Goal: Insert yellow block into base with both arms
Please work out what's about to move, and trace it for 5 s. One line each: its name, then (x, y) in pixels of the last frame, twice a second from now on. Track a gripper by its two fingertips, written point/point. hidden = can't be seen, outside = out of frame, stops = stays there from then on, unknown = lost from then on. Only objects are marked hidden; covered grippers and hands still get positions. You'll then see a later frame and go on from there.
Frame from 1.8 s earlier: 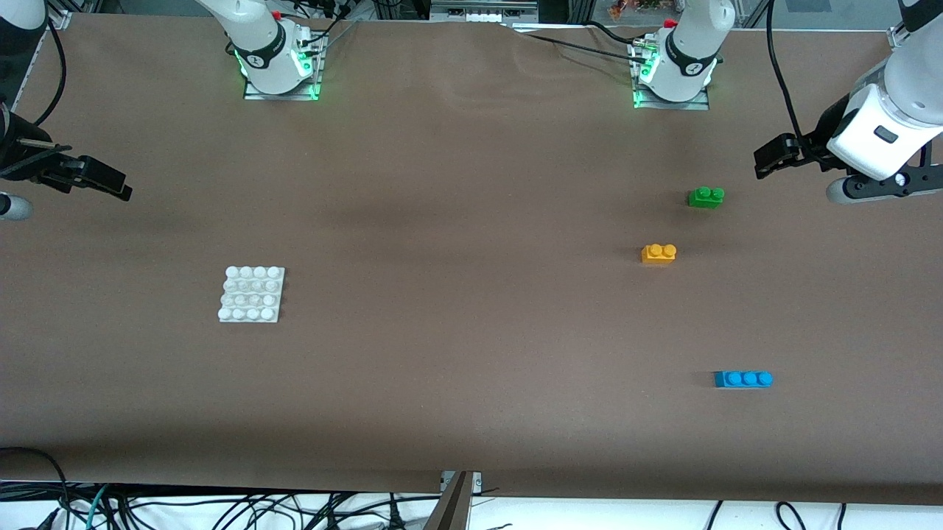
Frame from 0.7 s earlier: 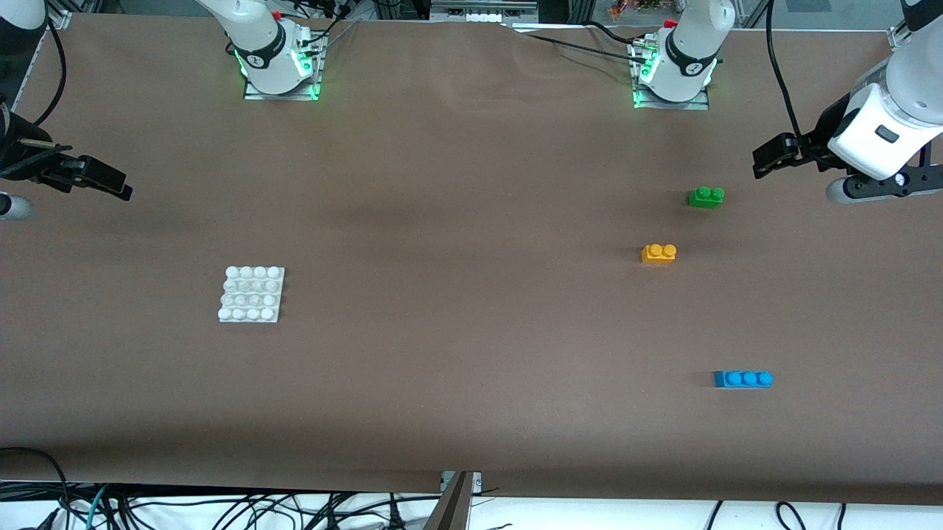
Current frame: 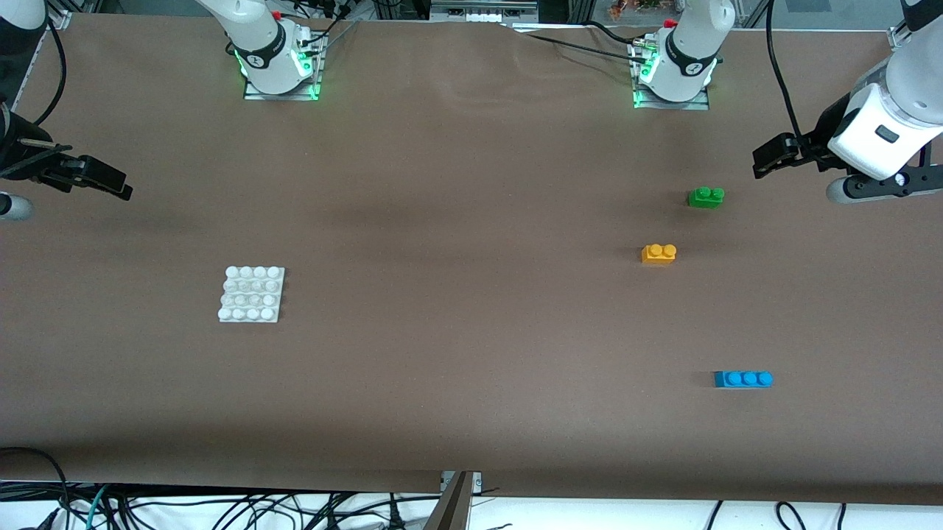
robot's right gripper: (72, 187)/(126, 194) (73, 187)/(127, 194) (73, 186)/(127, 194) (73, 186)/(127, 194) (73, 187)/(127, 194) (104, 208)/(154, 215) (140, 256)/(185, 263) (169, 283)/(207, 286) (198, 284)/(230, 288) (208, 285)/(236, 292) (217, 283)/(244, 289)

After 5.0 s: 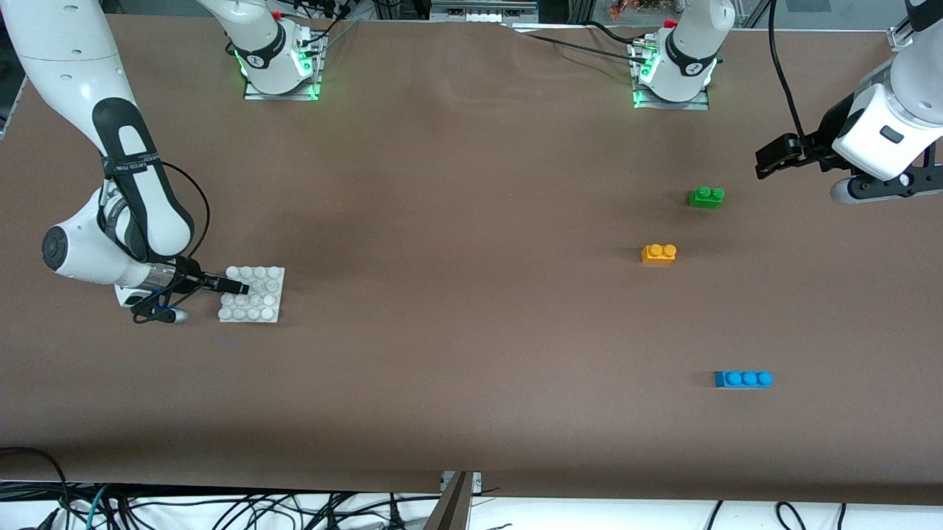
white studded base plate: (252, 294) (252, 294) (252, 294) (253, 294) (264, 296) (282, 300) (297, 300) (312, 300) (333, 300) (348, 298) (371, 295)
robot's right gripper: (217, 282)/(245, 289) (220, 283)/(245, 289) (225, 284)/(250, 289) (227, 285)/(248, 290) (236, 286)/(257, 291) (255, 288)/(277, 293) (271, 288)/(294, 293) (285, 288)/(309, 293) (303, 289)/(328, 294) (320, 287)/(345, 291) (339, 287)/(365, 290)

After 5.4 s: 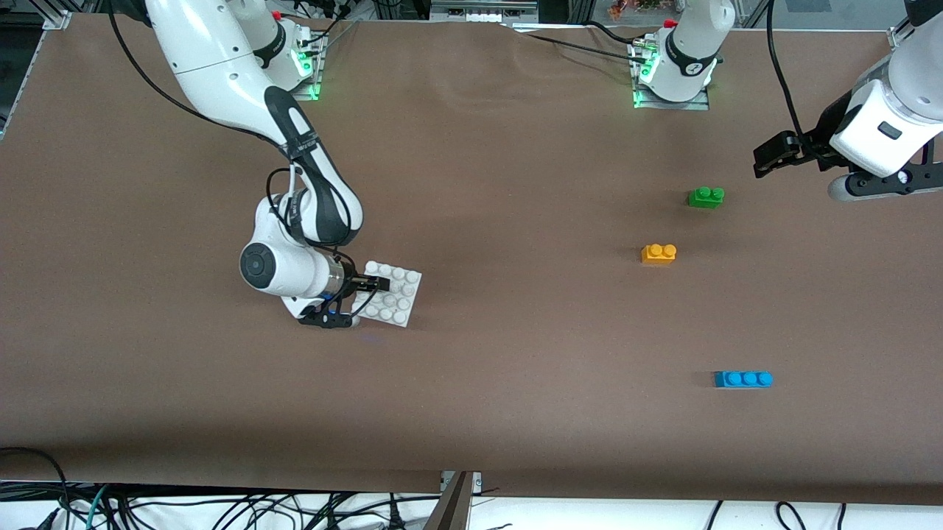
white studded base plate: (387, 293) (420, 283) (444, 279) (463, 277) (481, 273) (492, 269) stops
robot's left gripper: (758, 171)/(816, 164) (748, 167)/(807, 163) (751, 168)/(810, 163) (750, 168)/(809, 163) (753, 170)/(812, 164) (754, 171)/(812, 165) (750, 179)/(807, 173) (721, 217)/(773, 212) (692, 240)/(737, 236) (667, 255)/(706, 251) (664, 253)/(703, 249)
robot's right gripper: (358, 285)/(384, 287) (391, 277)/(419, 276) (414, 272)/(442, 270) (435, 271)/(464, 268) (452, 268)/(480, 264) (464, 265)/(494, 258) (459, 279)/(495, 271) (385, 291)/(424, 285) (260, 297)/(302, 300) (177, 288)/(221, 294) (114, 247)/(165, 253)

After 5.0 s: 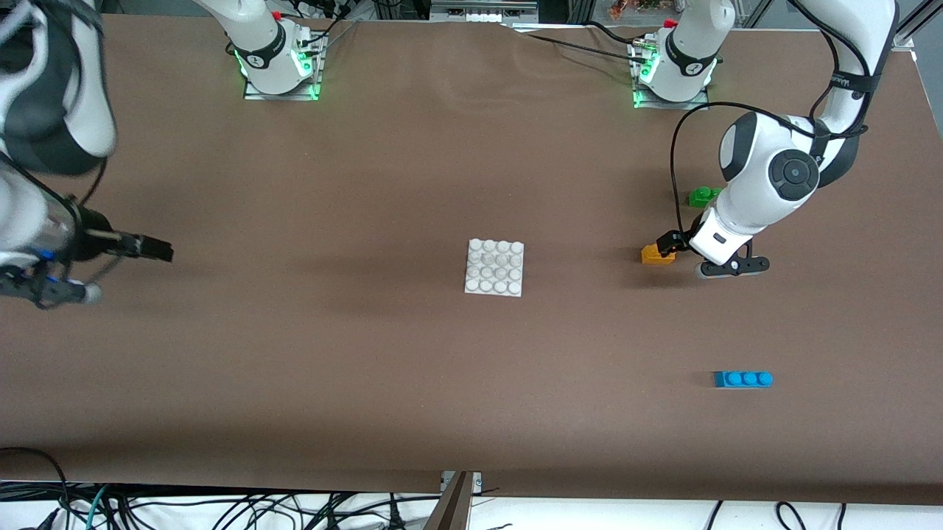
yellow block: (659, 255) (659, 255) (659, 255) (659, 255) (659, 255) (656, 254) (651, 253) (610, 247) (561, 241) hidden hidden
robot's left gripper: (664, 253)/(703, 249) (664, 253)/(703, 249) (653, 254)/(691, 251) (640, 256)/(677, 254) (642, 257)/(679, 256) (644, 257)/(676, 257) (648, 257)/(674, 256) (603, 249)/(632, 253) (515, 242)/(544, 244) (485, 248)/(512, 248) (485, 256)/(512, 254)
robot's right gripper: (118, 251)/(169, 257) (60, 176)/(114, 187) (84, 193)/(136, 204) stops

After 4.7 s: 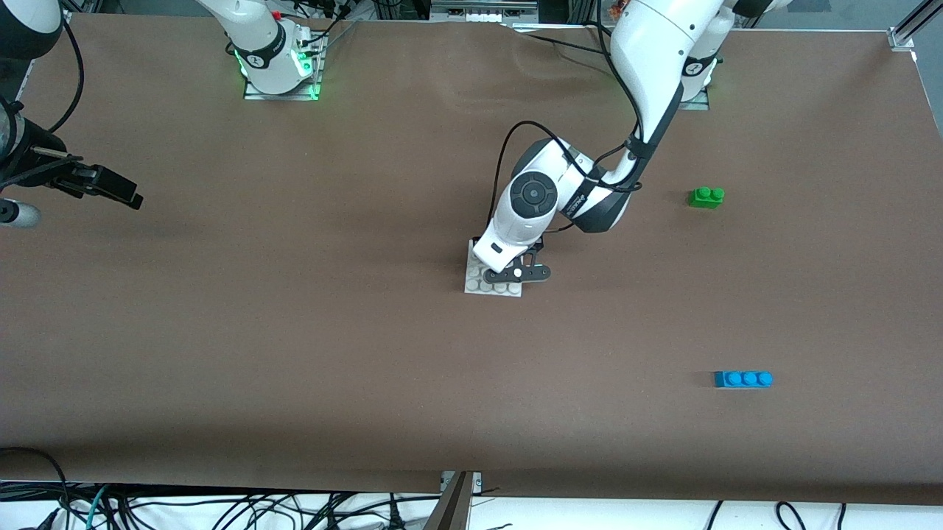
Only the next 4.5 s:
robot's left gripper: (488, 254)/(515, 253) (483, 255)/(510, 253) (484, 257)/(511, 254) (484, 259)/(511, 257) (483, 259)/(510, 256) (483, 258)/(510, 255) (480, 264)/(519, 260) (564, 249)/(609, 245) (681, 199)/(734, 201) (764, 180)/(820, 184)

